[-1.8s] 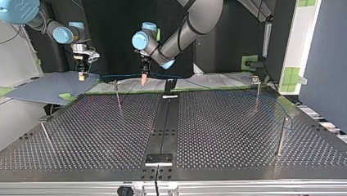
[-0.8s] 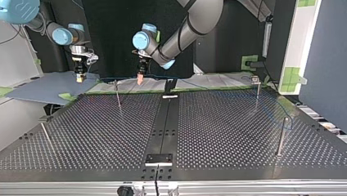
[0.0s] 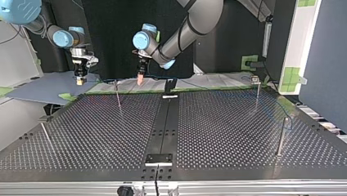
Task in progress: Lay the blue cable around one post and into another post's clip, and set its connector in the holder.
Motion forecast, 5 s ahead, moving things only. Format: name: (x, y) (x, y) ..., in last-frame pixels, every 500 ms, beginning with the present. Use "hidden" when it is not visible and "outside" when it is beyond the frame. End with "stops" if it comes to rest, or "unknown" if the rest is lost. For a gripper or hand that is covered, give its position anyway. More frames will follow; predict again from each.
blue cable with connector: (201, 88) (200, 88) (200, 89) (200, 90) stops
robot's left gripper: (140, 78) (142, 79) (141, 81) (142, 84) (142, 86) (140, 88) (140, 89) (138, 84) (137, 81) (136, 78) (136, 78)
robot's right gripper: (82, 82) (78, 81) (78, 82) (78, 84) (79, 85) (79, 89) stops

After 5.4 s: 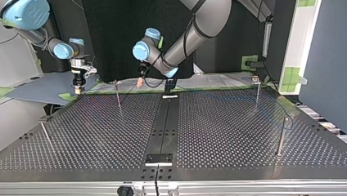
robot's left gripper: (141, 79) (140, 81) (136, 78) (135, 77) (135, 77) (135, 77) (135, 77) (136, 80) (127, 68) (139, 71) (158, 79)

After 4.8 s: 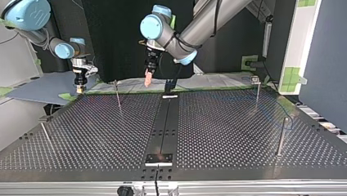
robot's left gripper: (149, 76) (165, 78) (177, 69) (196, 65) (214, 64) (226, 64) (240, 74) (264, 84) (281, 93) (303, 109) (310, 114)

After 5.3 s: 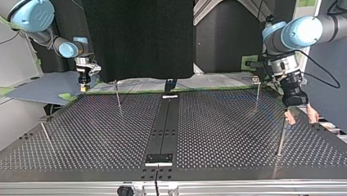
blue cable with connector: (201, 91) (201, 91) (201, 91) (201, 91) (201, 91) (199, 92) (196, 94) (193, 97) (188, 99) (186, 100) (184, 100)
robot's left gripper: (299, 114) (292, 114) (286, 116) (288, 125) (290, 130) (289, 131) (287, 131) stops
robot's right gripper: (85, 88) (86, 88) (86, 88) (86, 88) (86, 88) (81, 91) (72, 91) (66, 96) (56, 104) (47, 104) (33, 110)

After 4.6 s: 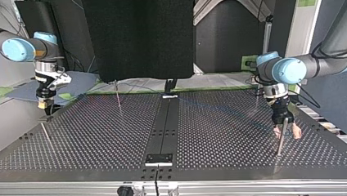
robot's right gripper: (46, 103) (30, 112) (45, 108) (45, 112) (48, 112) (45, 113) (46, 114) (44, 115) stops

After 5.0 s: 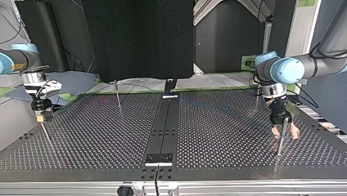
robot's left gripper: (284, 131) (284, 131) (284, 131) (284, 131) (284, 130) (284, 131) (284, 131) (284, 131) (284, 131) (277, 125) (272, 117)

